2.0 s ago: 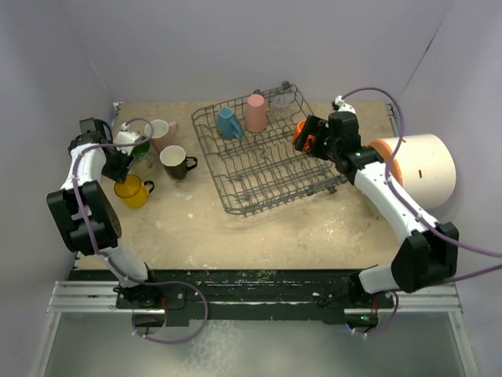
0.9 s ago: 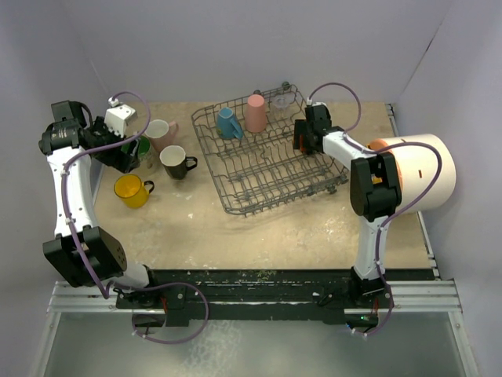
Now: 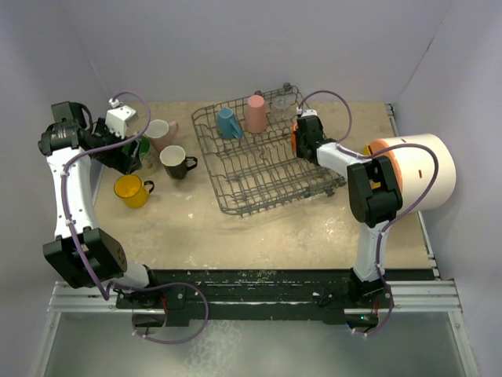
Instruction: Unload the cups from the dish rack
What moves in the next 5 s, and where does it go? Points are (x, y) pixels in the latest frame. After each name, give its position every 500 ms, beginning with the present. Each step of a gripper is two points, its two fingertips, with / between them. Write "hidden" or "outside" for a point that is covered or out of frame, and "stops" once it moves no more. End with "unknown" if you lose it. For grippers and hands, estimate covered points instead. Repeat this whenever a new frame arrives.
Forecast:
orange mug: (302, 137) (289, 125) (262, 137) (229, 163) (199, 176) (189, 174) (180, 179) (167, 192) (170, 194) stops
robot's left gripper: (120, 152)/(141, 165) (128, 152)/(148, 168) (163, 156)/(176, 179) (175, 154)/(186, 178) (177, 154)/(187, 177) (180, 160)/(182, 165) (169, 167)/(170, 168) (156, 186)/(156, 186) (165, 189)/(165, 189) (156, 166)/(168, 181) (157, 153)/(175, 175)
robot's right gripper: (302, 150)/(304, 150) (296, 136)/(299, 136) (263, 153)/(265, 153) (228, 179)/(229, 180) (204, 194)/(204, 196) (191, 189)/(190, 191) (215, 173)/(210, 187) (237, 162)/(244, 172) (243, 166)/(256, 174) (242, 129)/(263, 131) (235, 132)/(255, 125)

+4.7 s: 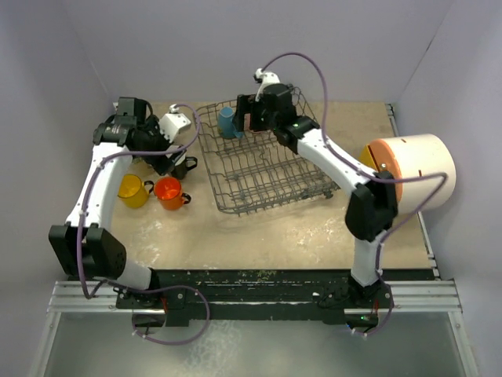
blue mug: (229, 124) (229, 124) (229, 124) (230, 123) (231, 121) (231, 115) (237, 96) (232, 124) (223, 146) (202, 152) (197, 163)
robot's left gripper: (155, 148)/(173, 169) (159, 165)/(176, 185) (161, 166)/(177, 186) (161, 166)/(178, 186) (161, 165)/(178, 185) (160, 164)/(178, 184) (159, 157)/(178, 179) (160, 162)/(179, 183) (168, 155)/(185, 181) (175, 151)/(190, 181) (174, 151)/(188, 178)
robot's right gripper: (234, 120)/(257, 117) (231, 128)/(251, 121) (229, 131)/(244, 125) (231, 129)/(238, 126) (233, 125)/(236, 124) (233, 112)/(236, 111) (243, 90)/(246, 89) (243, 139)/(246, 139) (235, 143)/(236, 144) (216, 150)/(216, 152) (209, 162)/(209, 165)

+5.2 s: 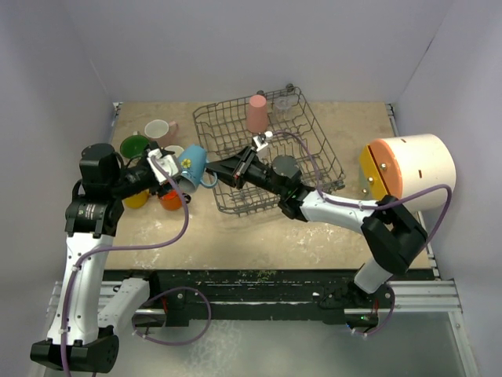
blue mug: (195, 168) (186, 177) (182, 205) (185, 213) (191, 215) stops
pink tumbler: (257, 114) (257, 114) (257, 114) (257, 114) (257, 114) (257, 114) (257, 114) (256, 113) (255, 112) (255, 104) (249, 93)
robot's left gripper: (176, 153)/(186, 174) (177, 156)/(179, 159) (183, 192)/(184, 195) (183, 203)/(184, 205) (189, 209)/(190, 211) (186, 201)/(192, 214) (181, 168)/(194, 193) (178, 174)/(192, 198) (178, 174)/(192, 198) (176, 175)/(190, 198) (171, 163)/(188, 191)
robot's right gripper: (206, 166)/(206, 168) (200, 172)/(199, 181) (261, 146)/(271, 160) (272, 156)/(288, 169) (274, 153)/(292, 165) (272, 147)/(293, 158) (259, 105)/(284, 109) (251, 110)/(274, 108) (245, 114)/(264, 112) (245, 107)/(261, 104) (249, 88)/(267, 85)

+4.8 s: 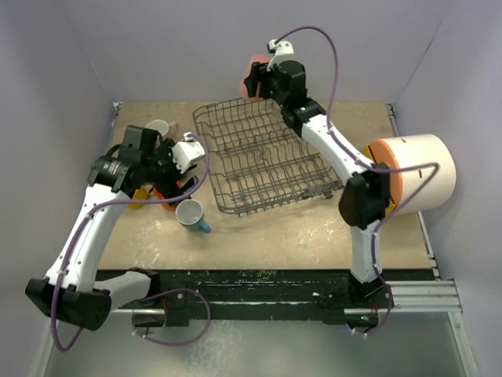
pink tumbler: (255, 78) (238, 123) (216, 158) (207, 169) (201, 176) (204, 189) (211, 210) (222, 228) (228, 233) stops
robot's left gripper: (173, 170)/(189, 195) (178, 151)/(192, 183) (177, 142)/(192, 173) (179, 148)/(190, 171) (185, 163)/(186, 165) (195, 173)/(195, 174) (207, 196)/(207, 197) (224, 217)/(224, 218) (230, 222)/(230, 222) (232, 213)/(230, 233) (239, 176)/(239, 208)
robot's right gripper: (247, 81)/(266, 77) (246, 134)/(255, 136) (222, 152)/(218, 160) (215, 163)/(207, 173) (206, 170)/(197, 181) (245, 152)/(254, 165) (281, 150)/(303, 160) (286, 153)/(312, 162) (297, 150)/(324, 159) (300, 148)/(327, 156) (287, 113)/(314, 118)

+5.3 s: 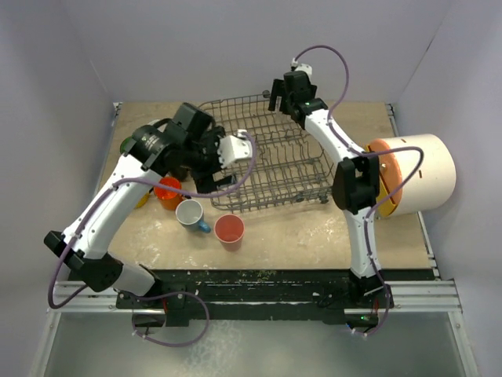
clear glass: (286, 109) hidden hidden hidden (289, 82) (276, 113) (248, 159) (227, 178) (217, 181) (235, 203) (260, 233)
robot's left gripper: (213, 157)/(220, 188) (190, 154)/(202, 180) (187, 154)/(200, 181) (183, 160)/(196, 187) (180, 160)/(193, 188) (176, 144)/(190, 176) (196, 142)/(205, 178) (203, 152)/(208, 182) (203, 167)/(204, 169) (225, 175)/(225, 175) (265, 222)/(265, 222)
robot's right gripper: (276, 104)/(301, 107) (274, 109)/(297, 109) (276, 110)/(298, 110) (277, 108)/(292, 108) (278, 96)/(295, 96) (271, 86)/(288, 88) (250, 153)/(254, 160) (224, 168)/(221, 178) (216, 168)/(208, 179) (255, 152)/(262, 166) (314, 157)/(339, 170)

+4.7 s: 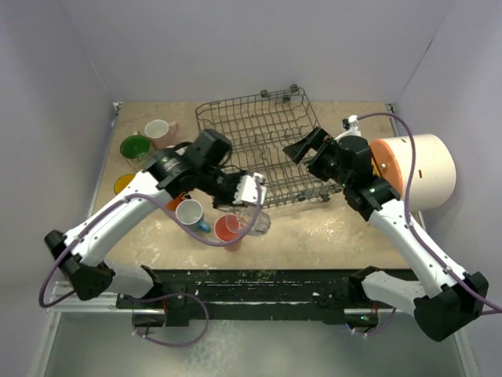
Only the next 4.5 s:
clear glass: (253, 221) (264, 242) stops
robot's left gripper: (249, 204)/(249, 205) (269, 232)/(269, 232) (272, 224)/(267, 235) (276, 185)/(271, 215) (145, 138)/(172, 155) (152, 186)/(177, 198) (152, 190)/(178, 198) (152, 203)/(178, 209) stops
robot's right gripper: (286, 149)/(305, 161) (324, 164)/(350, 177) (327, 166)/(354, 178) (330, 167)/(358, 178) (345, 177)/(374, 187) (354, 175)/(384, 186) (355, 181)/(385, 189) (354, 188)/(383, 197) (352, 191)/(381, 200) (341, 197)/(370, 200)

